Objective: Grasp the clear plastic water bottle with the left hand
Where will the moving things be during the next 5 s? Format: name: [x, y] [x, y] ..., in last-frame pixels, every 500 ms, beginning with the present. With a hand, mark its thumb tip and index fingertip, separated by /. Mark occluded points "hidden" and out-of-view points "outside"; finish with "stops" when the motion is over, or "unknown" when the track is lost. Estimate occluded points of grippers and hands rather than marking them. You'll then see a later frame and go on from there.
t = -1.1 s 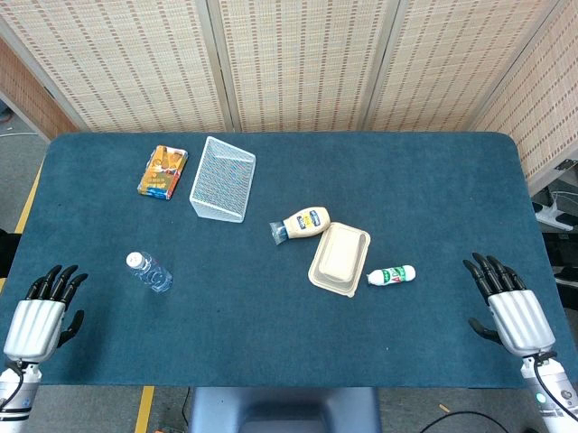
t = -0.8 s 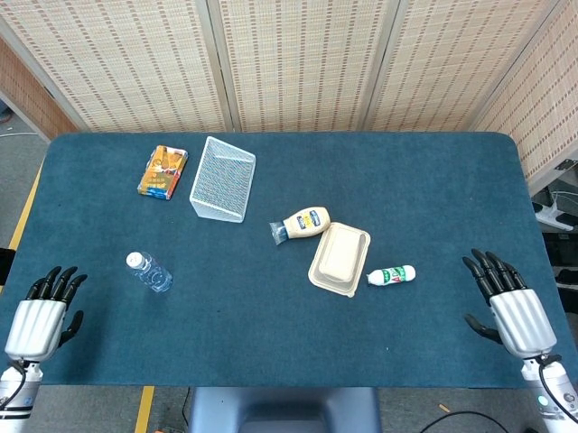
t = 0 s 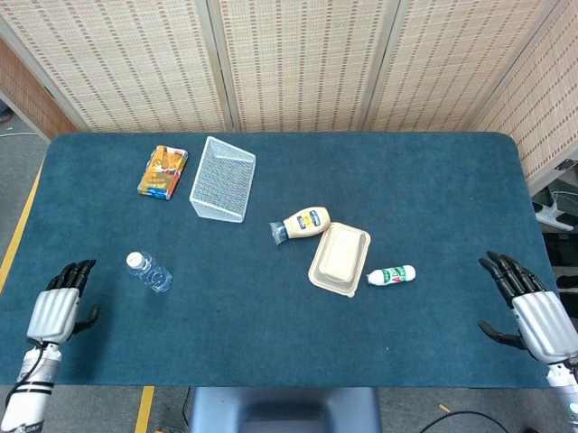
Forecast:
clear plastic water bottle: [150, 272] [150, 272] [151, 271] [150, 268] [137, 260] [133, 257] [137, 259] [132, 262] [130, 255] [124, 247] [134, 252]
left robot hand: [97, 307]/[95, 261] [137, 297]/[129, 254] [154, 287]/[144, 248] [160, 275]/[148, 247] [141, 269]/[135, 242] [136, 269]/[138, 241] [146, 268]/[150, 245] [138, 275]/[138, 245] [141, 263]/[142, 241] [136, 254]/[136, 232] [144, 259]/[145, 238]
right robot hand: [480, 322]/[480, 260] [475, 324]/[472, 262] [471, 326]/[466, 264] [469, 327]/[461, 265] [467, 330]/[457, 268] [467, 332]/[455, 271] [466, 334]/[454, 273] stops

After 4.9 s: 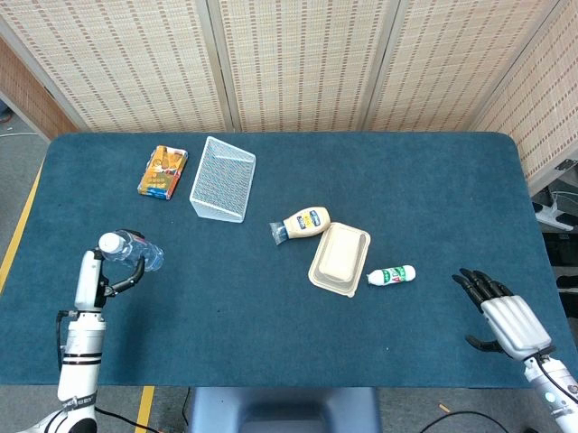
clear plastic water bottle: [132, 251] [144, 262] [154, 269] [154, 270] [152, 270] [153, 270] [157, 271] [157, 270] [157, 270] [151, 269] [150, 269]
left robot hand: [143, 257]/[144, 236] [154, 268]/[151, 245] [163, 274]/[152, 251] [164, 277]/[159, 250] [163, 278]/[153, 241] [164, 279]/[152, 241] [165, 281]/[151, 240] [163, 280]/[151, 236] [165, 279]/[154, 234] [152, 270]/[139, 219] [117, 280]/[110, 230]

